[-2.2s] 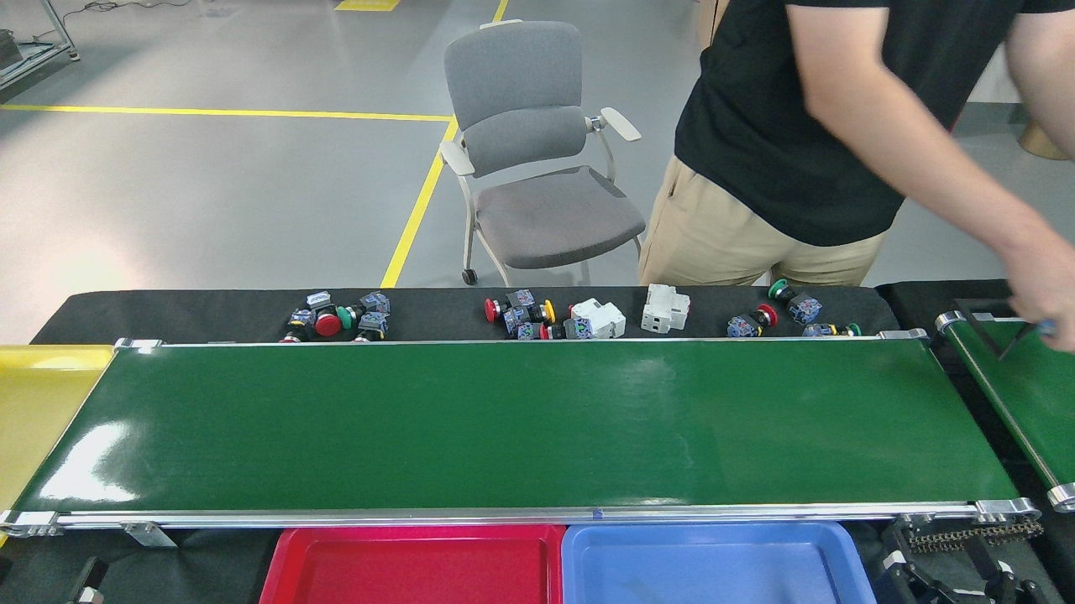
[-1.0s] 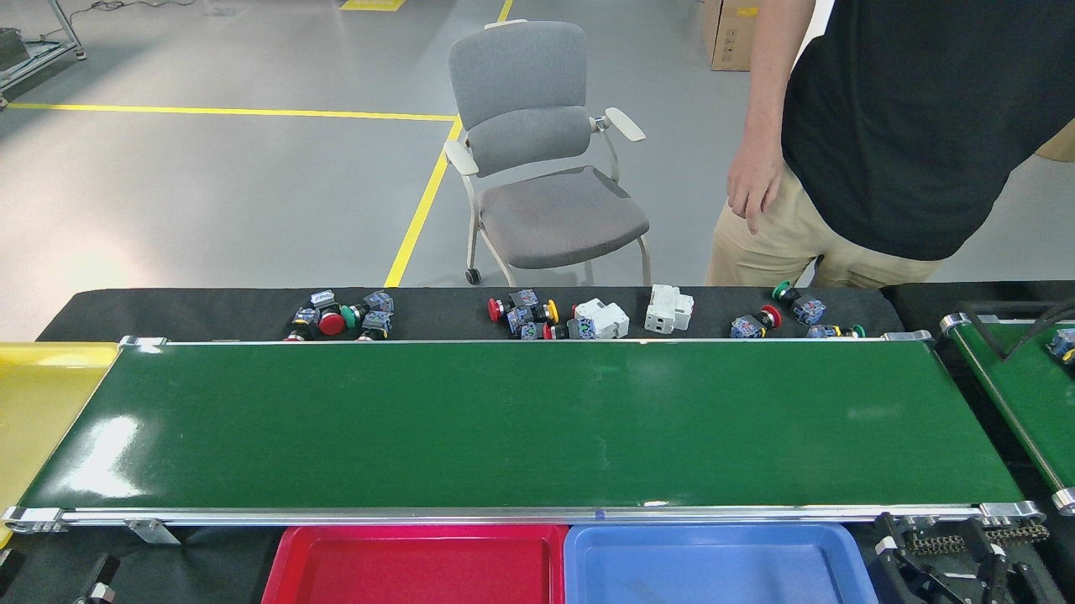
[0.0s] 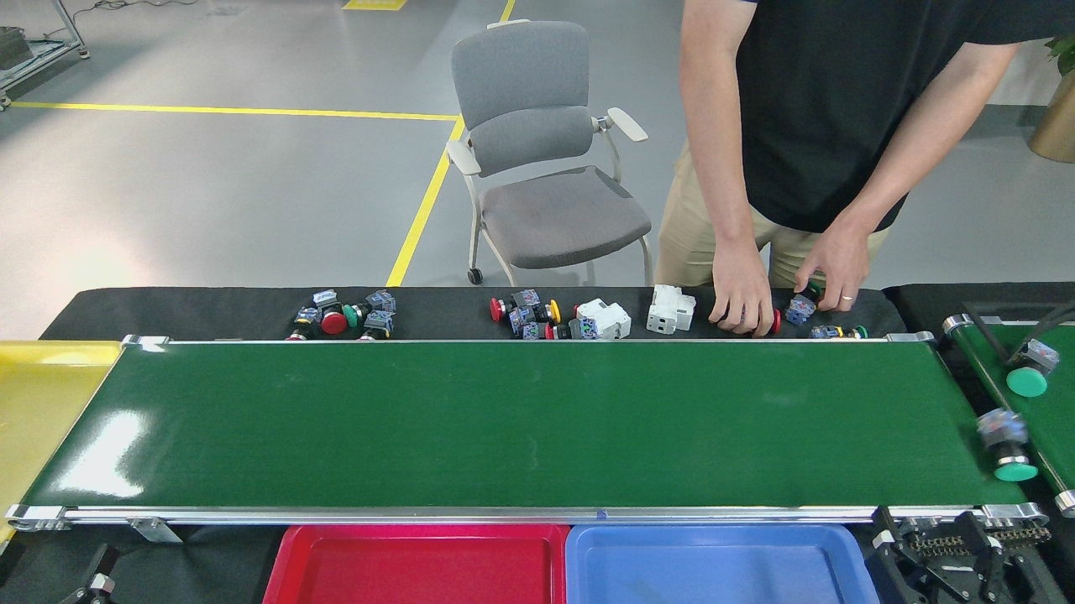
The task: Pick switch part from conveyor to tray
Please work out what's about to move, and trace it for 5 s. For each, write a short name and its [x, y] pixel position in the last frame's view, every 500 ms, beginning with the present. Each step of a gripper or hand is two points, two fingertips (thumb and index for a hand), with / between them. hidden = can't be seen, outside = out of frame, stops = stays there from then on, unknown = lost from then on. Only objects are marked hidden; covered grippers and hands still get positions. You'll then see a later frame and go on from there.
green push-button switch: [1006, 445] [941, 440] [914, 443] [880, 439] [827, 418] [662, 478] [527, 559] [497, 575] stops
green push-button switch: [1031, 369] [1007, 380] [967, 412] [933, 428] [901, 428] [869, 429] [838, 430] [801, 428] [763, 427] [737, 427] [706, 418]
yellow push-button switch: hidden [1068, 401] [1033, 414] [974, 423] [941, 424] [912, 426] [883, 428] [846, 426] [809, 425] [783, 419] [750, 390]
red push-button switch: [756, 322] [705, 295] [775, 292] [934, 299] [1035, 388] [992, 416] [952, 434] [913, 432] [875, 430] [849, 433] [814, 431]
white circuit breaker with red tabs: [670, 309] [670, 310] [750, 309] [858, 290] hidden [1068, 428] [1035, 445] [983, 453] [941, 451] [915, 454] [878, 453]
red push-button switch: hidden hidden hidden hidden hidden hidden [1070, 403] [1040, 402] [985, 397] [916, 381] [874, 376]
green push-button switch: [803, 305] [796, 310] [900, 277] [1062, 238] hidden hidden hidden hidden [1064, 403] [1032, 417] [971, 420]
green push-button switch: [838, 334] [827, 329] [920, 295] [1068, 252] hidden hidden hidden hidden hidden hidden hidden
red push-button switch: [516, 305] [516, 305] [524, 304] [528, 304] [531, 304] [536, 304] [541, 304] [532, 306] [522, 305] [551, 283] [628, 242]
yellow push-button switch: [534, 315] [534, 315] [544, 315] [548, 314] [550, 314] [555, 314] [560, 314] [552, 312] [541, 306] [563, 284] [643, 247]
green push-button switch: [581, 329] [581, 329] [590, 329] [594, 329] [595, 329] [600, 330] [605, 331] [598, 330] [579, 327] [569, 310] [645, 263]
red push-button switch: [543, 332] [543, 332] [550, 332] [554, 332] [557, 332] [562, 332] [566, 332] [560, 331] [554, 328] [587, 311] [670, 273]
white circuit breaker: [603, 319] [603, 319] [612, 320] [615, 320] [617, 320] [622, 320] [628, 321] [645, 321] [666, 321] [674, 322] [676, 322]
green push-button switch: [370, 309] [370, 309] [380, 306] [384, 305] [387, 305] [392, 304] [398, 303] [396, 304] [394, 305] [403, 302] [406, 300]
red push-button switch: [331, 312] [331, 312] [341, 308] [345, 307] [349, 307] [355, 306] [361, 304] [359, 305] [357, 306] [367, 302] [371, 302]
red push-button switch: [376, 327] [376, 327] [388, 325] [391, 324] [394, 323] [399, 322] [404, 321] [403, 321] [401, 322] [410, 320] [414, 318]
red push-button switch: [304, 325] [304, 325] [316, 322] [320, 320] [323, 319] [328, 318] [335, 316] [334, 316] [332, 316] [342, 314] [345, 313]
human hand on the left: [769, 312]/[761, 334] [715, 283]/[691, 304] [794, 283]/[772, 308] [897, 242]/[872, 275] outside [830, 232]/[813, 255] [691, 251]/[663, 262] [580, 282]/[542, 295] [556, 302]/[515, 324] [582, 278]/[546, 298] [662, 232]/[625, 257]
human hand on the right: [796, 289]/[823, 309] [807, 301]/[813, 326] [897, 258]/[911, 289] [1057, 211]/[1063, 252] outside [1006, 252]/[1004, 265] [841, 263]/[842, 291] [670, 288]/[668, 321] [582, 310]/[580, 337] [573, 304]/[590, 326] [660, 260]/[669, 289]
robot's left gripper: [26, 547]/[113, 552] [30, 547]/[116, 552] [44, 536]/[128, 543] [44, 534]/[128, 542] [44, 534]/[128, 541] [45, 530]/[129, 537] [72, 528]/[152, 538] [72, 527]/[152, 538] [71, 527]/[152, 538] [72, 514]/[153, 525] [78, 512]/[157, 523]
robot's right gripper: [967, 518]/[888, 512] [967, 511]/[888, 505] [971, 469]/[892, 458] [874, 432]/[848, 429] [846, 414]/[841, 413] [613, 453]/[607, 459] [582, 493]/[543, 556] [805, 406]/[737, 412] [873, 505]/[796, 505] [782, 444]/[715, 447] [715, 412]/[692, 414]

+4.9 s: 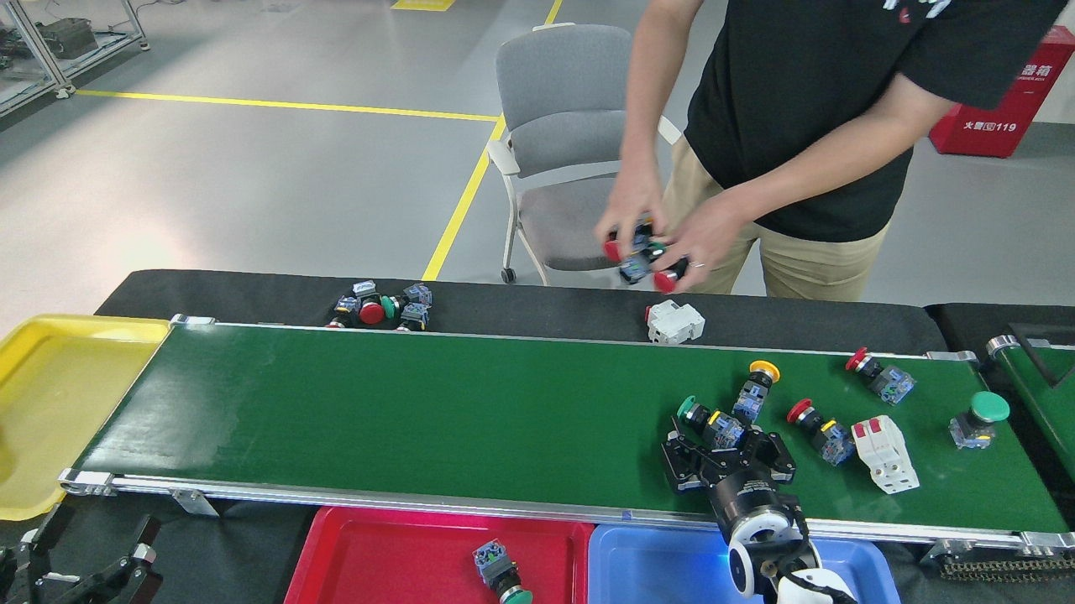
green push-button switch: [710, 423] [691, 403] [568, 548] hidden hidden hidden hidden hidden hidden hidden hidden
yellow push-button switch: [756, 391] [729, 387] [698, 390] [666, 389] [630, 387] [587, 382] [558, 381] [524, 379] [492, 379] [422, 445] [331, 547]
red push-button switch: [821, 431] [791, 430] [760, 432] [726, 431] [688, 427] [642, 422] [611, 419] [575, 416] [539, 413] [506, 413] [475, 413]
white circuit breaker with red tabs: [885, 453] [853, 453] [821, 454] [784, 452] [744, 447] [696, 442] [663, 439] [630, 427] [655, 407] hidden hidden
red push-button switch: [880, 376] [854, 376] [826, 377] [796, 376] [761, 373] [716, 367] [688, 365] [653, 363] [614, 360] [584, 359] [557, 359]
green push-button switch: [978, 419] [950, 421] [921, 422] [889, 422] [849, 418] [801, 410] [769, 407] [731, 404] [689, 403] [656, 401] [626, 399]
green push-button switch: hidden hidden [1067, 438] [987, 430] [913, 448] [864, 439] [831, 436] [793, 432] [752, 429] [717, 428] [686, 428]
red push-button switch: [628, 242] hidden hidden hidden hidden [976, 456] [942, 454] [902, 451] [858, 446] [824, 445] [794, 446]
yellow push-button switch: [643, 247] hidden hidden hidden hidden hidden [1004, 441] [963, 438] [920, 433] [887, 432] [858, 433]
green push-button switch: [645, 263] hidden hidden hidden hidden hidden hidden [1057, 405] [983, 415] [937, 417] [917, 421]
red push-button switch: [670, 273] hidden hidden hidden hidden hidden hidden hidden [1067, 403] [1044, 428] [1007, 466]
white circuit breaker: [675, 322] [679, 322] [686, 323] [689, 324] [685, 323] [674, 320] [695, 316] [797, 281] [840, 240] hidden hidden
green push-button switch: [405, 300] [409, 299] [415, 299] [420, 299] [417, 299] [405, 300] [407, 300] [407, 300] [412, 310] [478, 316] [581, 313]
red push-button switch: [370, 302] [374, 301] [380, 299] [383, 299] [380, 299] [369, 302] [372, 302] [371, 302] [385, 312] [458, 319] [562, 320]
red push-button switch: [413, 319] [417, 317] [424, 317] [427, 317] [423, 317] [412, 319] [415, 319] [415, 319] [423, 321] [490, 321] [588, 320]
human hand on the left: [662, 232]/[625, 257] outside [1013, 262]/[1004, 285] [810, 216]/[792, 235] [782, 184]/[768, 199] [756, 206]/[743, 223] [727, 244]/[711, 266] [674, 266]/[638, 292] [457, 309]/[392, 298] [506, 325]/[443, 328] [603, 315]/[540, 330]
human hand on the right: [660, 260]/[669, 289] outside outside outside outside outside [994, 268]/[1002, 288] [797, 258]/[814, 294] [830, 233]/[861, 251] outside outside
robot's left gripper: [74, 512]/[154, 523] [80, 511]/[159, 523] [88, 511]/[167, 524] [97, 511]/[174, 524] [200, 460]/[269, 491] [425, 428]/[480, 483] [503, 385]/[554, 431] [488, 367]/[537, 402] [485, 368]/[490, 371] [439, 387]/[441, 389] [331, 546]/[358, 584]
robot's right gripper: [726, 414]/[692, 416] [690, 402]/[670, 406] [577, 520]/[555, 551] [573, 514]/[532, 582] [818, 437]/[751, 447] [895, 526]/[819, 524] [725, 439]/[661, 449] [642, 425]/[614, 431] [634, 409]/[608, 417] [851, 480]/[828, 493] [907, 514]/[855, 541]

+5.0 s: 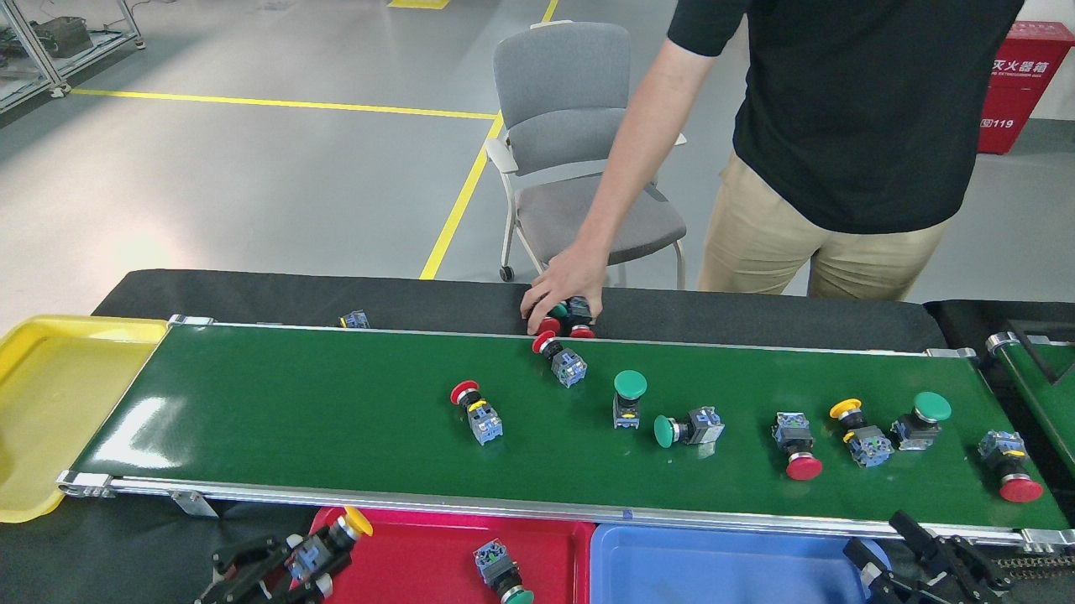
yellow push-button switch: [329, 545] [355, 568] [407, 600] stops
red push-button switch: [477, 413] [442, 411] [406, 409] [375, 407] [340, 404] [322, 429] [335, 491] [334, 546] [356, 555] stops
red push-button switch: [559, 359] [527, 357] [493, 356] [464, 354] [432, 352] [401, 351] [376, 348] [351, 347] [311, 347] [283, 346] [252, 344]
green push-button switch: [628, 399] [593, 398] [555, 396] [521, 395] [486, 392] [452, 390] [423, 387] [394, 386] [353, 386] [321, 384] [287, 382]
green push-button switch: [689, 428] [652, 426] [616, 425] [582, 421] [545, 419] [510, 417] [480, 415] [451, 413] [408, 413] [377, 409] [352, 403]
red push-button switch: [796, 446] [759, 445] [721, 443] [686, 440] [649, 437] [628, 436] hidden hidden hidden hidden hidden
yellow push-button switch: [860, 433] [825, 431] [787, 430] [752, 428] [714, 424] [678, 421] [648, 421] [619, 419] [576, 419] [543, 416] [506, 414]
green push-button switch: [919, 421] [885, 421] [846, 419] [811, 416] [773, 413] [737, 411] [706, 410] [675, 409] [631, 408] [597, 404] [558, 401]
red push-button switch: [1010, 466] [973, 466] [933, 465] [896, 462] [857, 458] [819, 456] [787, 456] [757, 455] [710, 453] [674, 449] [642, 444]
white circuit breaker: hidden hidden hidden [1034, 426] [975, 431] [942, 430] [912, 432] [879, 431] [835, 428] [798, 426] [756, 423]
green push-button switch: [573, 314] [694, 307] [931, 286] hidden hidden [1059, 393] [1037, 418] [995, 458] [949, 453] [910, 453] [868, 447]
red push-button switch: [553, 320] [685, 320] [944, 299] hidden hidden hidden [1070, 403] [1061, 403] [949, 413] [906, 413] [866, 408]
red push-button switch: [580, 320] [709, 316] [944, 296] hidden hidden hidden hidden hidden [1068, 408] [995, 451] [953, 447]
red push-button switch: [354, 322] [354, 322] [353, 322] [355, 322] [355, 322] [476, 304] [788, 259] hidden hidden hidden [1070, 396]
human hand on the left: [595, 315]/[531, 331] [721, 304]/[668, 321] [953, 274]/[929, 320] outside [876, 276]/[863, 290] [626, 248]/[609, 257] [820, 214]/[815, 253] [922, 218]/[934, 258] [707, 215]/[694, 227] [746, 227]/[732, 241] [745, 246]/[731, 258]
human hand on the right: outside outside [962, 287]/[944, 325] outside outside [941, 231]/[938, 244] [908, 229]/[909, 254] outside [947, 264]/[951, 275] [957, 287]/[952, 295] [953, 288]/[949, 299]
robot's left gripper: [332, 541]/[354, 570] [322, 542]/[376, 595] [256, 520]/[320, 552] [281, 455]/[347, 477] [301, 411]/[363, 420] [302, 404]/[311, 405] [337, 445]/[341, 447] [309, 534]/[368, 576] [223, 507]/[290, 524] [223, 444]/[290, 455] [249, 403]/[312, 407]
robot's right gripper: [907, 518]/[855, 545] [878, 438]/[816, 446] [917, 533]/[837, 528] [766, 449]/[700, 459] [652, 429]/[642, 432] [606, 460]/[594, 469] [567, 534]/outside [772, 431]/[711, 448] [875, 547]/[800, 546] [778, 469]/[708, 477] [631, 441]/[629, 441]

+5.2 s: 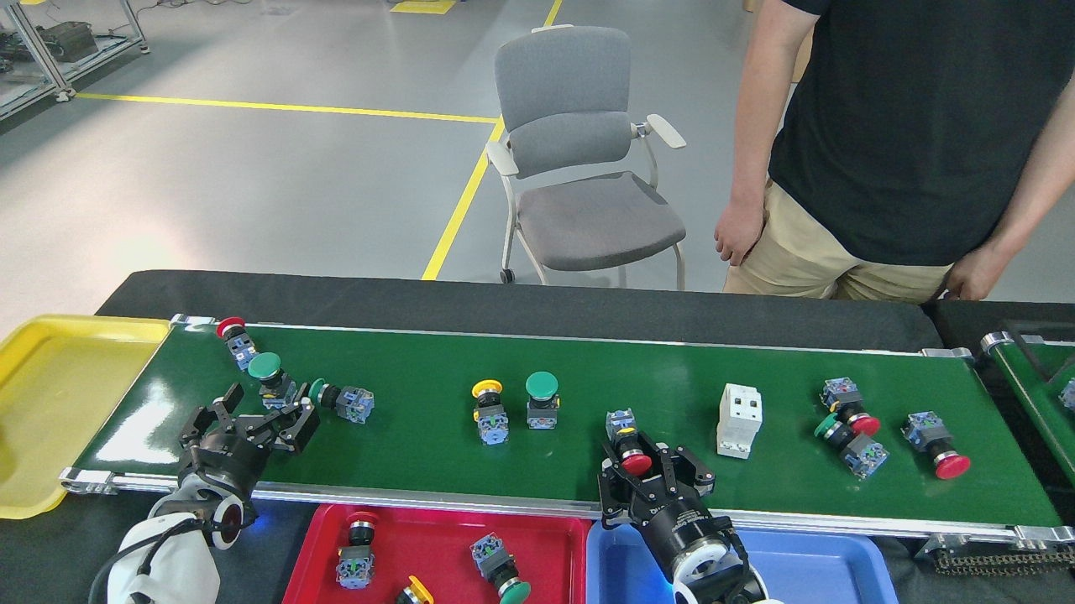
red push-button switch: [239, 344] [206, 344] [188, 337] [150, 341] [73, 381] [46, 429] stops
green push-button switch: [272, 381] [262, 382] [303, 458] hidden hidden hidden hidden hidden hidden hidden hidden
green push-button switch: [341, 401] [318, 397] [370, 426] [334, 426] [291, 428] [264, 421] [248, 418] [242, 424] [251, 432] [281, 480] [365, 581]
yellow push-button switch: [490, 413] [454, 411] [429, 408] [391, 408] [352, 409] [324, 404] [298, 404] [278, 399] [257, 396] [230, 401] [197, 398]
green push-button switch: [543, 399] [505, 399] [479, 396] [440, 398] [399, 397] [371, 393] [344, 391] [316, 389] [291, 386] [265, 383] [229, 382]
red push-button switch: [628, 441] [550, 501] [534, 577] hidden hidden hidden hidden hidden hidden hidden hidden
white circuit breaker: [739, 421] [701, 418] [674, 418] [634, 416] [590, 414] [560, 411] [532, 411] [499, 409] [469, 408] [436, 407] [401, 405]
green push-button switch: [850, 445] [812, 441] [785, 443] [747, 441] [704, 439] [674, 436] [650, 434] [573, 508] [531, 582] hidden hidden
red push-button switch: [850, 406] [812, 403] [788, 404] [752, 403] [711, 401] [680, 399] [656, 398] [625, 397] [596, 396] [566, 396] [531, 394]
red push-button switch: [936, 445] [898, 441] [872, 445] [834, 441] [790, 438] [759, 436] [730, 431] [695, 431] [664, 431] [631, 431] [595, 429]
red push-button switch: [1070, 396] [1023, 404] [968, 408] [930, 406] [887, 401] [858, 403] [829, 398] [798, 398] [769, 399] [737, 397] [702, 396]
human hand on the right: [951, 289]/[947, 300] outside outside outside outside outside outside [965, 288]/[970, 300] stops
robot's left gripper: [247, 390]/[310, 391] [273, 378]/[275, 378] [319, 442]/[349, 459] [301, 523]/[358, 569] [216, 470]/[282, 483] [192, 436]/[255, 448] [231, 399]/[285, 408] [249, 405]/[278, 412] [262, 413]/[268, 414] [319, 452]/[322, 454] [418, 552]/[428, 563]
robot's right gripper: [625, 442]/[624, 442] [567, 485]/[523, 532] [571, 489]/[521, 544] [841, 472]/[773, 475] [857, 490]/[786, 493] [687, 428]/[655, 435] [658, 430]/[654, 431] [564, 503]/[518, 567] [633, 451]/[579, 489] [858, 512]/[788, 509] [788, 434]/[722, 442]

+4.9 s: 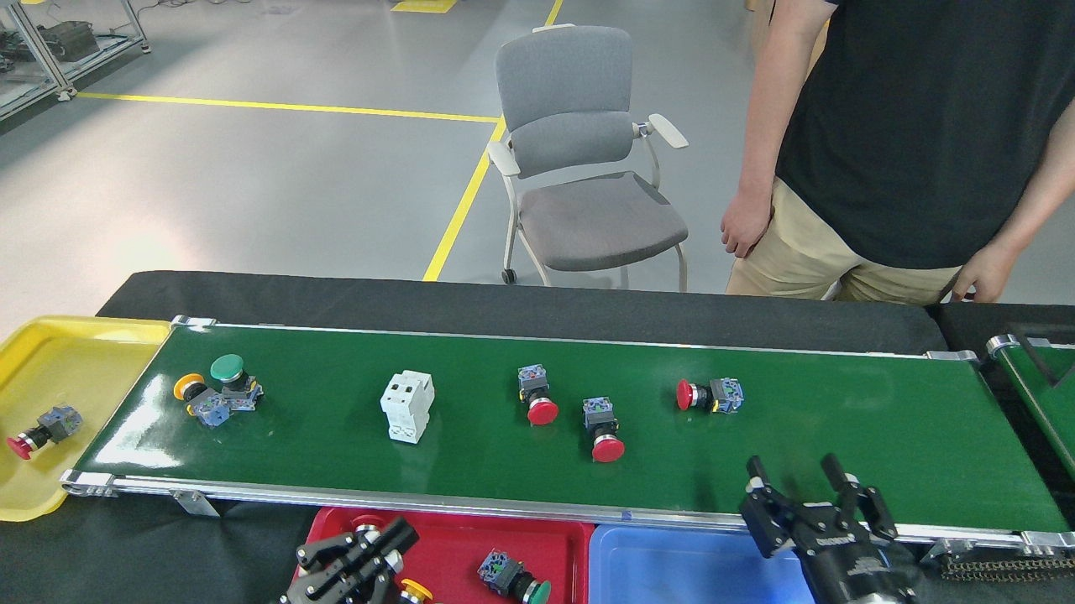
red push-button switch: [45, 433] [56, 424] [62, 420] [58, 422] [41, 430] [40, 431] [33, 435] [28, 438] [25, 441] [25, 441] [10, 450]
green push-button switch: [359, 560] [369, 600] [367, 602] [364, 601] [358, 602] [359, 602] hidden hidden hidden hidden hidden
yellow push-button switch: [202, 399] [180, 393] [154, 388] [121, 390] [81, 408] [71, 409] [64, 413] [59, 416] [55, 419] [55, 419] [38, 429]
green push-button switch: [235, 383] [213, 377] [187, 372] [154, 370] [113, 375] [97, 390] [97, 392] [93, 394] [89, 396] [89, 396] [73, 405]
white circuit breaker: [406, 406] [380, 401] [350, 397] [314, 394] [275, 392] [300, 404] [459, 473] [602, 532] [731, 582] stops
red push-button switch: [537, 394] [510, 392] [480, 389] [445, 385] [406, 384] [376, 383] [339, 383] [305, 384] [270, 384] [240, 383] [196, 387]
red push-button switch: [603, 430] [573, 427] [540, 424] [503, 421] [462, 419] [429, 418] [391, 418] [358, 418] [321, 418] [289, 416] [243, 421]
red push-button switch: [709, 396] [679, 389] [655, 376] [621, 395] [553, 504] [517, 571] [506, 587] hidden hidden [502, 599] [494, 599]
human hand on the left: [751, 247]/[739, 258] [758, 245]/[747, 257] [762, 246]/[751, 257] [761, 246]/[750, 258] [753, 243]/[741, 255] [753, 243]/[742, 255] [750, 242]/[738, 254] [746, 241]/[734, 253] [742, 240]/[731, 252] [742, 240]/[731, 252] [731, 236]/[719, 248]
human hand on the right: [957, 294]/[973, 304] [966, 298]/[982, 307] [970, 301]/[988, 309] [967, 300]/[986, 309] [956, 294]/[975, 304] [956, 295]/[975, 303] [952, 292]/[970, 301] [948, 291]/[966, 300] [942, 290]/[961, 299] [942, 290]/[961, 299] [929, 284]/[947, 292]
robot's left gripper: [411, 531]/[416, 536] [282, 481]/[341, 511] [165, 484]/[231, 495] [246, 418]/[305, 436] [254, 398]/[310, 407] [278, 388]/[278, 388] [415, 455]/[416, 456] [605, 538]/[637, 573] [562, 513]/[623, 565] [156, 518]/[228, 523] [159, 462]/[227, 463]
robot's right gripper: [822, 455]/[753, 459] [711, 389]/[648, 399] [680, 377]/[625, 383] [633, 342]/[607, 348] [537, 483]/[509, 526] [552, 476]/[514, 536] [864, 450]/[796, 453] [1025, 511]/[939, 495] [1028, 497]/[942, 481] [956, 482]/[877, 474] [949, 457]/[869, 454]

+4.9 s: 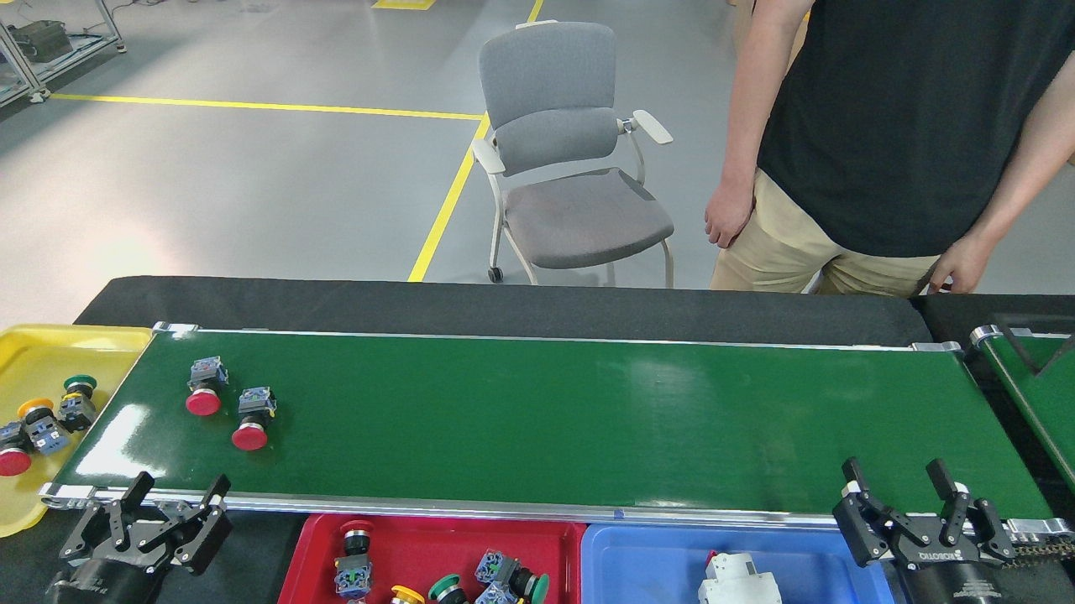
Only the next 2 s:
red push-button switch: [354, 559] [343, 563] stops
yellow push-button switch: [42, 426] [24, 437] [10, 448] stops
green push-button switch: [77, 403] [60, 412] [44, 423] stops
red push-button switch: [207, 386] [159, 392] [112, 399] [79, 411] [64, 416]
red push-button switch: [254, 419] [206, 424] [174, 424] [268, 509] hidden
human hand on the left: [734, 237]/[722, 248] [720, 235]/[708, 247] [706, 233]/[694, 245] stops
human hand on the right: [932, 285]/[951, 294] [918, 279]/[936, 287] [899, 274]/[917, 282] stops
robot's left gripper: [158, 478]/[228, 480] [163, 453]/[229, 451] [190, 416]/[196, 415] [255, 457]/[262, 459] [319, 549]/[376, 600]
robot's right gripper: [937, 462]/[858, 461] [947, 467]/[867, 464] [924, 478]/[845, 472] [960, 507]/[877, 497] [975, 505]/[891, 494]

